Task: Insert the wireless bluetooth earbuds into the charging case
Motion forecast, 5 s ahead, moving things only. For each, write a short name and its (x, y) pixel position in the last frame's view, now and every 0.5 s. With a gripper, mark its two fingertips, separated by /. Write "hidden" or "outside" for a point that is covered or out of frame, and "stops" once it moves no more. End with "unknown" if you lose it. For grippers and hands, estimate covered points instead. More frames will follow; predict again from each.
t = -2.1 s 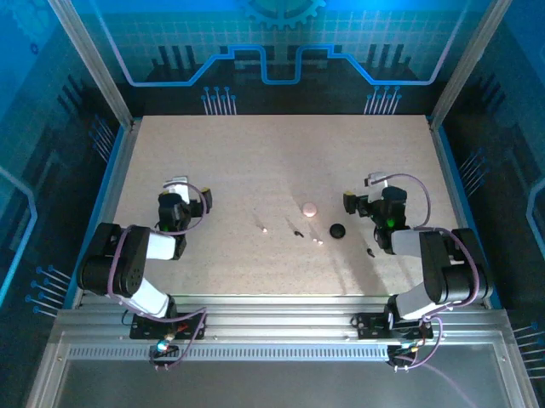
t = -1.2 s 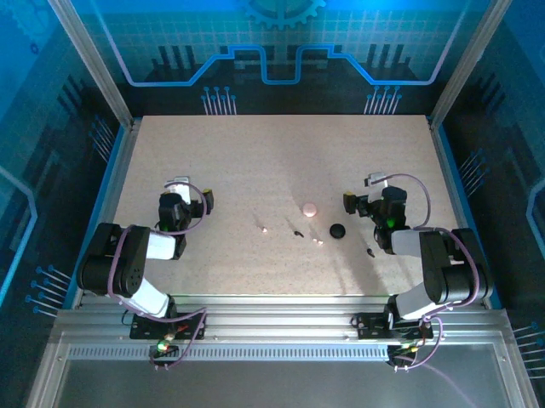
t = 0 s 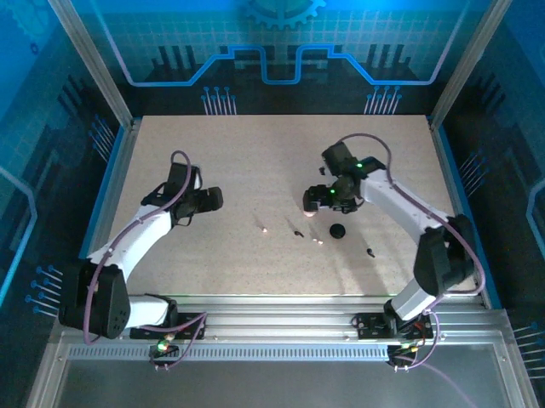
robot's left gripper: (191, 201)/(216, 197) (192, 208)/(217, 204) (193, 209)/(217, 205) (194, 208)/(218, 204) (222, 194)/(242, 196) (243, 193)/(258, 200) (253, 199)/(265, 211) (260, 201)/(269, 213) (261, 201)/(269, 212) (261, 200)/(267, 209) (262, 201)/(265, 205)
robot's right gripper: (310, 208)/(336, 208) (301, 209)/(322, 213) (300, 210)/(316, 213) (303, 209)/(316, 212) (298, 200)/(311, 203) (298, 204)/(310, 208) (286, 195)/(295, 199) (270, 198)/(279, 201) (263, 199)/(271, 203) stops

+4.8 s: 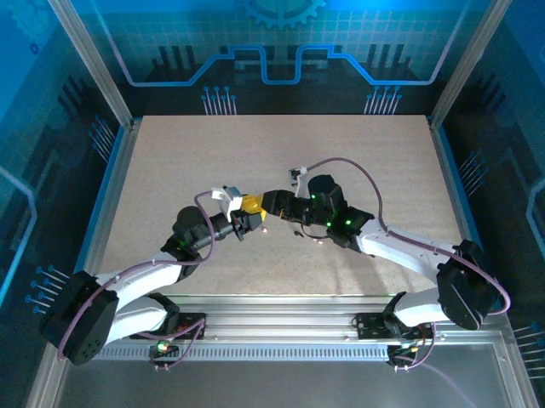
pink charging case: hidden hidden (270, 206) (276, 211) (279, 214) (279, 216) (278, 219) stops
robot's left gripper: (261, 200)/(266, 207) (261, 203)/(264, 206) (265, 208)/(267, 212) (272, 214)/(273, 218) (274, 216)/(274, 220) (275, 216)/(276, 220) (275, 211)/(277, 225) (275, 215)/(277, 227) (276, 221)/(277, 225) stops
robot's right gripper: (259, 200)/(267, 203) (256, 201)/(268, 205) (282, 198)/(295, 190) (298, 219)/(301, 201) (292, 220)/(291, 203) (284, 220)/(281, 209) (284, 219)/(283, 214) (283, 223)/(282, 218) (283, 226)/(281, 216) (292, 227)/(289, 212) (289, 225)/(288, 218)

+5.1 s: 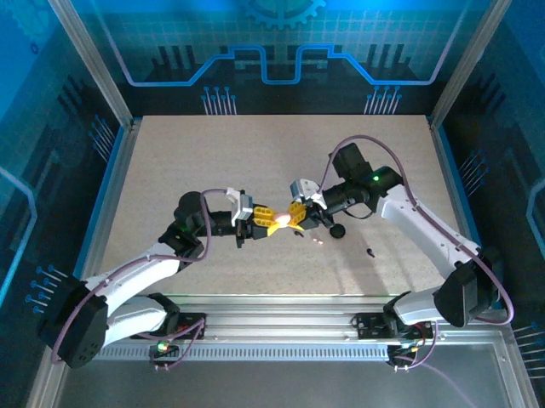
pink charging case: (282, 219) (282, 224) (280, 226) (278, 226) (278, 226) (280, 226) (280, 225) (274, 220) (260, 209) (245, 198) (208, 190)
robot's left gripper: (278, 218)/(278, 222) (276, 217)/(278, 231) (277, 221)/(278, 235) (278, 224)/(279, 236) (278, 226)/(279, 233) (279, 228)/(280, 233) (280, 227)/(280, 232) (280, 225)/(281, 231) (280, 222)/(281, 227) (245, 202)/(247, 205) (208, 195)/(213, 196)
robot's right gripper: (290, 223)/(288, 218) (290, 226)/(289, 222) (289, 226)/(288, 222) (288, 227)/(287, 223) (287, 228)/(286, 225) (287, 233)/(284, 216) (284, 232)/(281, 213) (288, 214)/(289, 197) (292, 201)/(295, 185) (292, 194)/(301, 185) (274, 214)/(287, 214)

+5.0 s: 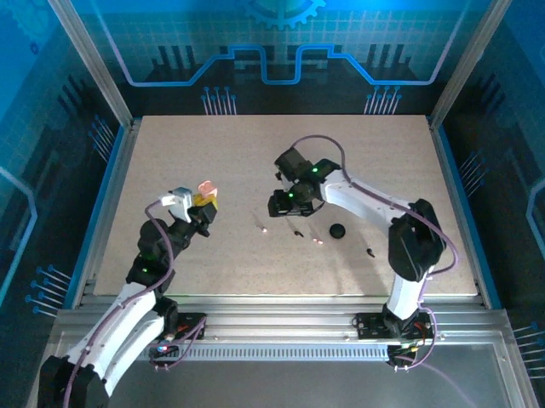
pink charging case: (208, 190) (197, 193) (195, 195) (195, 195) (194, 195) (194, 196) (195, 197) (203, 198) (232, 202) (258, 205) (273, 207)
robot's left gripper: (209, 195)/(213, 196) (198, 198)/(203, 198) (197, 199)/(201, 200) (196, 200)/(201, 201) (196, 200)/(200, 201) (196, 201)/(200, 202) (196, 201)/(200, 201) (205, 205)/(210, 205) (233, 207)/(236, 208) (263, 211)/(265, 213) (272, 211)/(273, 214)
robot's right gripper: (274, 214)/(287, 213) (262, 226)/(272, 234) (264, 229)/(270, 238) (261, 225)/(266, 234) (260, 224)/(265, 232) (260, 225)/(265, 233) (260, 229)/(263, 233) (270, 225)/(273, 228) (295, 203)/(299, 205) (293, 188)/(298, 188) (285, 190)/(290, 188)

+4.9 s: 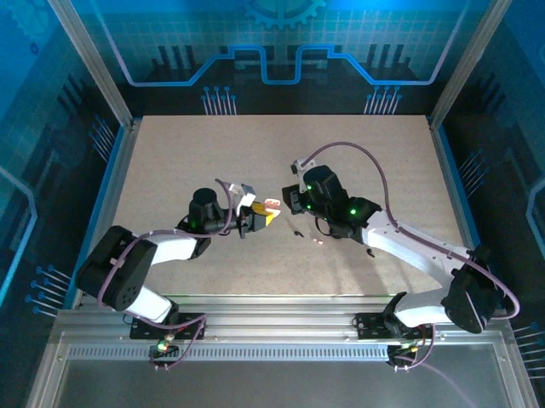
robot's right gripper: (286, 189)/(291, 188) (282, 192)/(287, 189) (278, 199)/(282, 195) (276, 197)/(280, 194) (277, 199)/(280, 195) (276, 203)/(278, 199) (272, 207)/(278, 196) (275, 202)/(285, 190) (279, 215)/(288, 211) (276, 215)/(283, 215) (273, 217)/(278, 218)

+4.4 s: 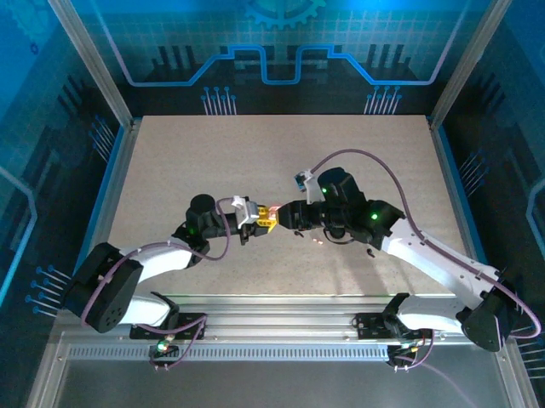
pink charging case: (276, 212) (275, 213) (274, 214) (272, 215) (273, 214) (268, 214) (266, 210) stops
pink earbud: (275, 208) (274, 209) (273, 211) (272, 212) (273, 210) (268, 211) (265, 206) stops
robot's left gripper: (275, 215)/(276, 220) (275, 217)/(276, 222) (275, 218)/(276, 223) (274, 217)/(275, 222) (273, 217)/(274, 222) (266, 217)/(268, 221) (264, 213)/(267, 217) stops
robot's right gripper: (277, 215)/(285, 214) (273, 217)/(278, 217) (275, 216)/(281, 216) (275, 218)/(279, 219) (287, 218)/(294, 219) (315, 227)/(323, 234) (321, 228)/(326, 238) (320, 236)/(323, 244) stops

